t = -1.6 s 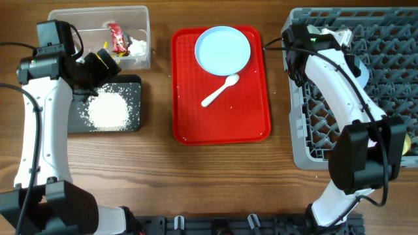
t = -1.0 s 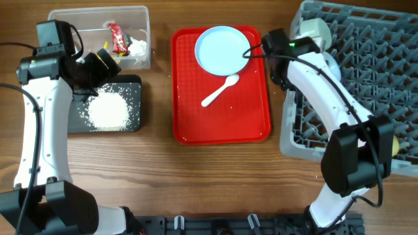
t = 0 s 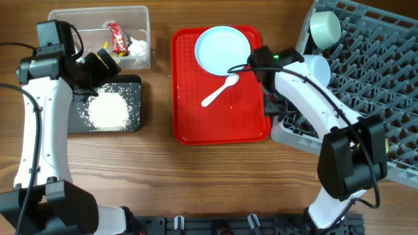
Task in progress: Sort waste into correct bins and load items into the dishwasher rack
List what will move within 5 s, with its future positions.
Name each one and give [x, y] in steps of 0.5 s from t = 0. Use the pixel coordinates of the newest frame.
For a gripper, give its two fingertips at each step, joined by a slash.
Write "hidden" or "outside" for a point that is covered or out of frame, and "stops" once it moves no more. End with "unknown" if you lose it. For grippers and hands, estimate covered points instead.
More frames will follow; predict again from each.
pale green bowl: [325, 29] [322, 33] [319, 36] [317, 39] stops
light blue bowl: [315, 72] [315, 77] [316, 82] [316, 86] [316, 87] stops
yellow cup: [376, 145] [381, 146] [385, 146] [389, 147] stops
robot's right gripper: [280, 113]/[307, 111] [294, 119]/[321, 117] [290, 118]/[319, 116] [254, 106]/[271, 103] [276, 119]/[292, 118] [244, 48]/[262, 47] [238, 41]/[252, 41] [234, 49]/[244, 50] [240, 52]/[252, 53] [243, 55]/[256, 57] [250, 62]/[250, 62]

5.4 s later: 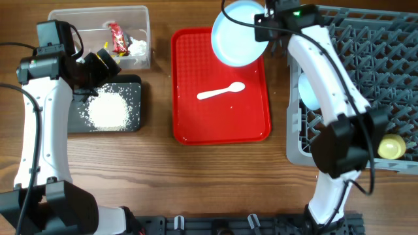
light blue plate: [240, 33] [312, 16] [377, 44] [374, 39] [371, 36] stops
white plastic spoon: [221, 91] [221, 91] [221, 91] [221, 91] [221, 91] [221, 91] [221, 90] [220, 89] [222, 82] hidden hidden
robot's right gripper: [269, 26]/[269, 26] [368, 6]/[368, 6] outside [415, 17]/[416, 17] [393, 19]/[407, 17] [248, 37]/[282, 19] [219, 97]/[240, 98] [222, 83]/[238, 84] [221, 79]/[234, 79] [216, 97]/[233, 95] [214, 93]/[227, 90]

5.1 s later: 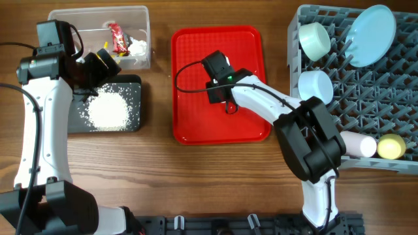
white plastic spoon: hidden [225, 88] hidden [361, 72] [367, 119] [364, 119] [362, 118] stops
robot's left gripper: [91, 91]/[117, 69] [91, 91]/[117, 69] [91, 91]/[117, 69] [91, 91]/[117, 69] [91, 91]/[117, 69] [91, 91]/[117, 69] [91, 91]/[117, 69] [91, 91]/[117, 69] [91, 91]/[117, 69] [91, 91]/[117, 69] [102, 81]/[133, 73]
robot's right gripper: [217, 92]/[226, 90] [225, 100]/[228, 99] [298, 62]/[303, 63] [350, 77]/[354, 80] [363, 110]/[365, 121] [321, 74]/[342, 97] [264, 121]/[296, 98] [280, 121]/[319, 99] [267, 136]/[299, 117] stops

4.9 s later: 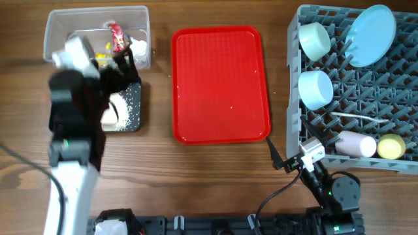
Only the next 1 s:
robot's left gripper: [97, 59]/[129, 48] [102, 115]/[134, 112] [107, 127]/[137, 122]

